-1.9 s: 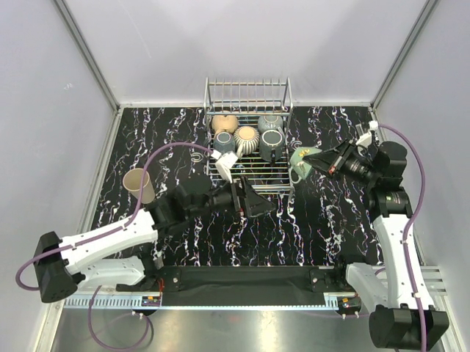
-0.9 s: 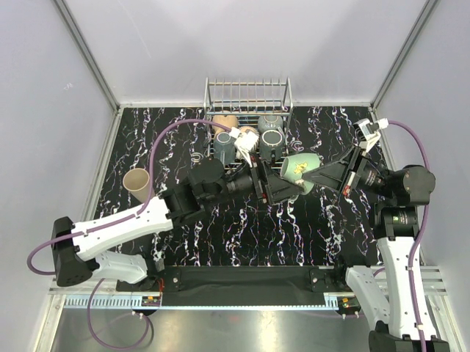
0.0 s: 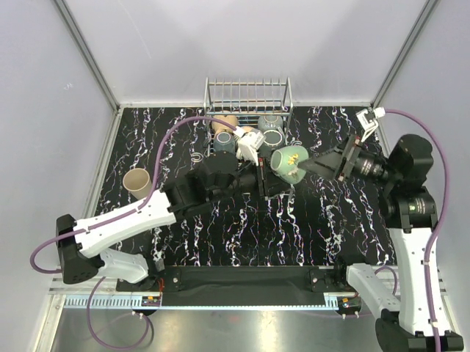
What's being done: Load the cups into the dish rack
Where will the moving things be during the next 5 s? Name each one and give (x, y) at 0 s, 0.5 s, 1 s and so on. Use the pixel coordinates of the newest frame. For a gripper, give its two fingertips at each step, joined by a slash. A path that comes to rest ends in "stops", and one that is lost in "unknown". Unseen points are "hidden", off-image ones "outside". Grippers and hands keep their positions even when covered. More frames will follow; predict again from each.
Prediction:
green mug with yellow flower: (289, 164) (267, 160) (260, 164) (257, 167) stops
tall beige cup: (140, 186) (140, 186) (140, 186) (140, 186) (140, 186) (140, 186) (140, 186) (140, 186) (141, 187) (149, 183) (186, 173)
robot's left gripper: (287, 183)/(289, 184) (254, 173)/(256, 173) (256, 177)/(258, 177) (252, 181)/(254, 181) (248, 176)/(260, 179) (229, 160)/(249, 163) (151, 170)/(173, 167) (139, 180)/(161, 175) (141, 182)/(155, 179) (152, 182)/(153, 181) (195, 166)/(196, 166)
robot's right gripper: (299, 162)/(305, 163) (314, 172)/(336, 183) (317, 174)/(339, 184) (317, 175)/(339, 184) (317, 176)/(339, 186) (313, 179)/(334, 189) (308, 181)/(328, 190) (307, 183)/(327, 192) (306, 184)/(325, 193) (301, 186)/(319, 193) (291, 183)/(303, 191)

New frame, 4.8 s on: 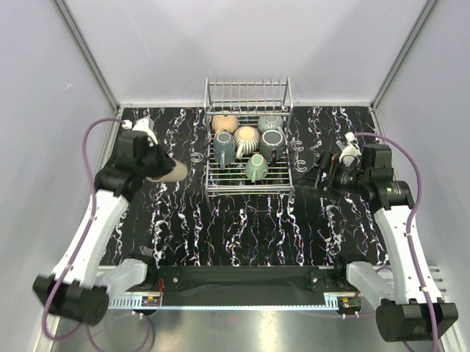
tall beige cup: (166, 169) (226, 181) (238, 172) (242, 170) (243, 171) (240, 166) (234, 160) (232, 163) (233, 168) stops
robot's left gripper: (174, 163)/(174, 163) (224, 177)/(224, 177) (230, 166)/(230, 166) (230, 164)/(230, 164) (232, 166)/(232, 166) (233, 172)/(230, 168) (182, 201)/(196, 188) (163, 209)/(180, 197) (163, 207)/(181, 198) (166, 206)/(184, 197) (174, 209)/(191, 200)
robot's right gripper: (294, 183)/(308, 190) (293, 177)/(298, 181) (282, 168)/(283, 172) (261, 170)/(264, 172) (254, 165)/(256, 167) (248, 165)/(252, 168) (234, 152)/(250, 157) (225, 161)/(245, 161) (225, 167)/(244, 165) (223, 170)/(242, 168) (226, 173)/(251, 169)

